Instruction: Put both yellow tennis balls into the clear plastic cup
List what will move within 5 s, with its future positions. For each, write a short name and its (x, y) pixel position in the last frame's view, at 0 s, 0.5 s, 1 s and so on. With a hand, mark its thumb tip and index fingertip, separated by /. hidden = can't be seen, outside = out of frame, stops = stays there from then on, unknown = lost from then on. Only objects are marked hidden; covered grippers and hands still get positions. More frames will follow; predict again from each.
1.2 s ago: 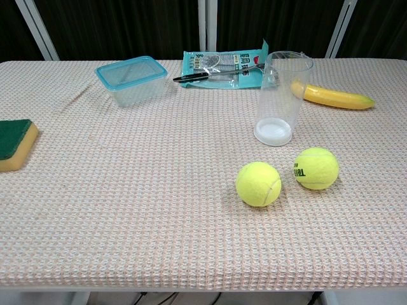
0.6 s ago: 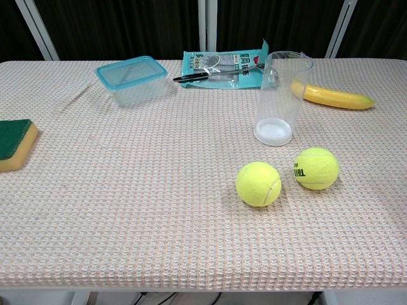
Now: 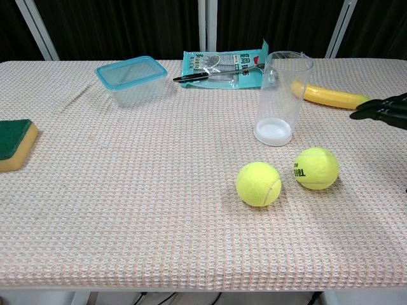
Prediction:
yellow tennis ball with black lettering: (316, 168) (316, 168) (316, 168) (315, 158) (332, 87) (326, 26) (297, 47) (281, 99) hidden (278, 119) (278, 119)
silver and black robot hand: (406, 191)/(351, 116) (348, 195)/(300, 129) (330, 195)/(286, 136) (326, 178)/(292, 137) (339, 112)/(309, 71) (331, 54)/(303, 11) (315, 56)/(288, 1) (302, 70)/(268, 1) (302, 147)/(245, 78) (296, 209)/(231, 150) (278, 215)/(236, 181)

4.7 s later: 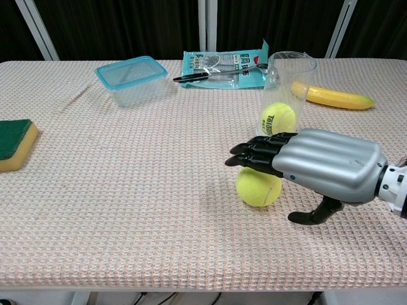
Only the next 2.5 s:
yellow tennis ball: (258, 184) (265, 169) (272, 73) (320, 31) (300, 61) (284, 89)
silver and black robot hand: (289, 217)/(226, 163) (272, 194)/(238, 163) (271, 105)/(243, 62) (312, 59)/(297, 22) (312, 73)/(286, 3) outside

